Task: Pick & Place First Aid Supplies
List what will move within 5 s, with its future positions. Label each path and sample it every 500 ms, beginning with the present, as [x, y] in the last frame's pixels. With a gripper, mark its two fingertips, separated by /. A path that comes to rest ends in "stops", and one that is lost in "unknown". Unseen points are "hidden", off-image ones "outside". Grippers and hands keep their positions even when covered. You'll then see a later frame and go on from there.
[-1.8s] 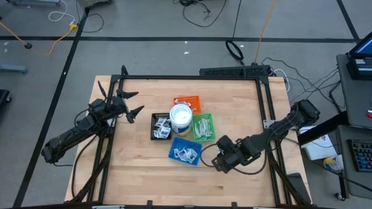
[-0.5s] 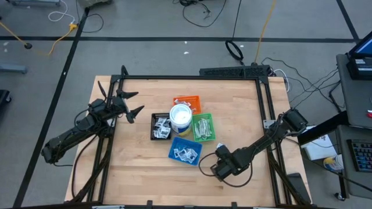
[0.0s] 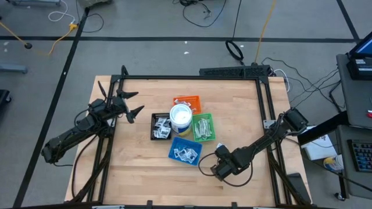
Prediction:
robot's right gripper: [221, 164]/[221, 164] [226, 159]/[226, 159] [212, 154]/[212, 154] [190, 151]/[190, 151] [187, 152]/[187, 152] [185, 155]/[188, 153] [185, 152]/[190, 147] [201, 150]/[206, 145] [220, 145]/[224, 141] [219, 151]/[222, 146] [221, 153]/[224, 148]

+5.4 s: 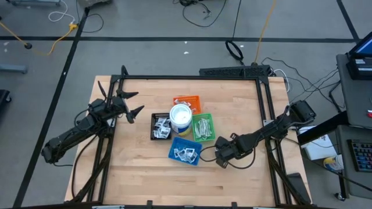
robot's right gripper: [220, 152]/[220, 152] [219, 153]/[219, 153] [217, 149]/[217, 149] [192, 146]/[192, 146] [182, 147]/[182, 147] [183, 153]/[183, 152] [181, 152]/[184, 141] [211, 143]/[209, 130] [223, 118]/[227, 104] [230, 105]/[237, 95] [236, 99]/[244, 90]

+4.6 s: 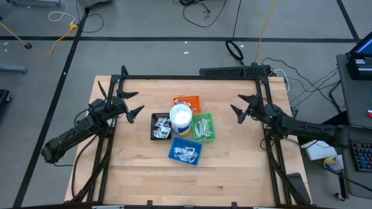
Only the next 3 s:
robot's right gripper: [232, 104]/[239, 95] [238, 98]/[246, 89] [242, 96]/[250, 87] stops

